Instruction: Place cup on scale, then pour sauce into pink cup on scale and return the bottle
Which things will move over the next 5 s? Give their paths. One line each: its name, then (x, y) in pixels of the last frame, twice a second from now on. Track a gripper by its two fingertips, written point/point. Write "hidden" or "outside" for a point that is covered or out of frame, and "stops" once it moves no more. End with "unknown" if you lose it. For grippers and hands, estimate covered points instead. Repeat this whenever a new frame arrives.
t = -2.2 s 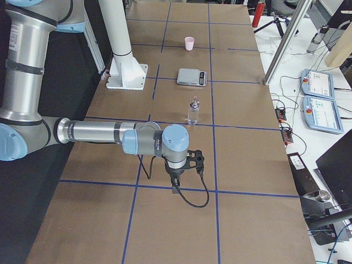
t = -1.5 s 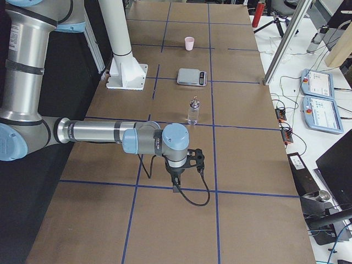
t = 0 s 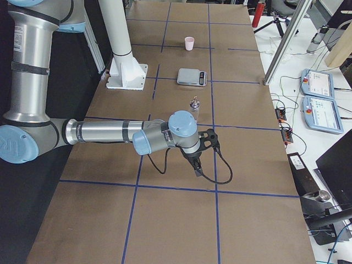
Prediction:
pink cup: (189, 43) (189, 43) (189, 43) (189, 43) (189, 43) (189, 43) (190, 46) (191, 51) (193, 56) (193, 62) (193, 68)
robot's left gripper: outside outside/(208, 1) (207, 15)/(206, 18) (198, 28)/(198, 30) (193, 34)/(192, 37) (190, 38)/(189, 40) (189, 39)/(189, 40) (191, 40)/(191, 40) (194, 51)/(194, 51) (196, 64)/(196, 64) (194, 65)/(194, 66)

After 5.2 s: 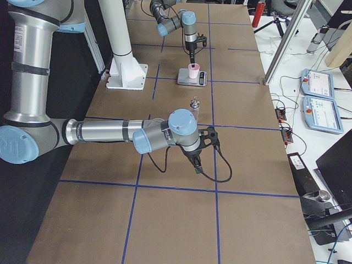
robot's left gripper: (194, 64)/(194, 67) (196, 49)/(194, 56) (208, 20)/(203, 26) outside/(208, 1) outside outside stops
robot's right gripper: (194, 151)/(199, 169) (193, 149)/(199, 167) (195, 124)/(199, 142) (190, 95)/(191, 111) (183, 89)/(183, 102) (177, 91)/(176, 103) (178, 100)/(178, 111) (183, 105)/(183, 116) (187, 107)/(188, 117) (192, 107)/(191, 118) (194, 107)/(194, 117)

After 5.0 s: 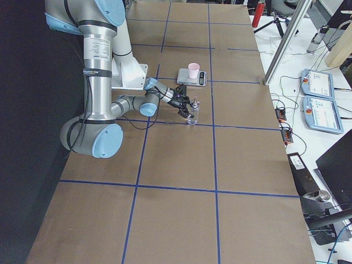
clear glass sauce bottle with metal spout: (193, 112) (193, 112) (194, 111) (195, 109) (195, 106) (199, 96) (202, 88) (202, 84) (202, 79) stops
robot's right gripper: (194, 107)/(194, 117) (195, 108)/(195, 118) (196, 109)/(195, 119) (198, 108)/(198, 116) (199, 105)/(199, 112) (202, 94)/(203, 100) (205, 89)/(207, 95) (205, 91)/(209, 93) (205, 83)/(209, 81) (203, 81)/(206, 77) (204, 82)/(207, 75)

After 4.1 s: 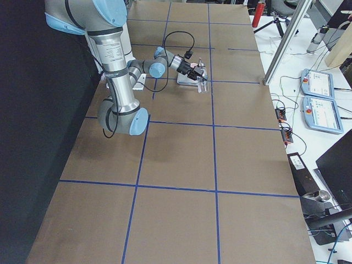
clear glass sauce bottle with metal spout: (202, 78) (202, 78) (202, 77) (202, 77) (202, 76) (202, 76) (202, 76) (202, 76) (202, 76) (201, 73) (201, 70)
robot's right gripper: (204, 82)/(208, 79) (203, 81)/(207, 76) (205, 81)/(208, 74) (205, 80)/(208, 72) (205, 80)/(208, 72) (205, 80)/(208, 72) (205, 80)/(208, 71) (205, 80)/(208, 71) (205, 80)/(207, 71) (205, 79)/(207, 71) (203, 75)/(206, 72)

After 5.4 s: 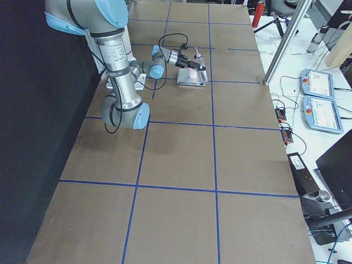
clear glass sauce bottle with metal spout: (200, 68) (198, 76) (196, 84) (194, 93) (192, 104) (191, 106) (190, 107) stops
robot's right gripper: (203, 70)/(205, 69) (203, 66)/(205, 71) (200, 78)/(200, 85) (199, 92)/(198, 100) (196, 103)/(195, 111) (193, 106)/(193, 113) (193, 106)/(192, 113) (192, 107)/(192, 114) (192, 107)/(192, 115) (191, 105)/(191, 115) (191, 104)/(191, 115)

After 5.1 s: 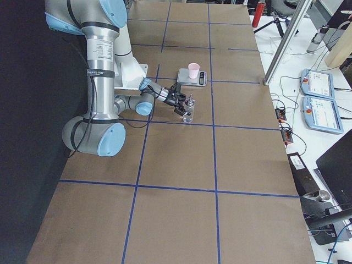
robot's right gripper: (191, 104)/(190, 115) (185, 103)/(185, 114) (179, 107)/(179, 118) (178, 112)/(179, 123) (190, 122)/(193, 133) (194, 129)/(200, 141) (197, 137)/(206, 152) (199, 148)/(207, 166) (188, 172)/(191, 191) (185, 167)/(187, 186) (179, 168)/(180, 187)

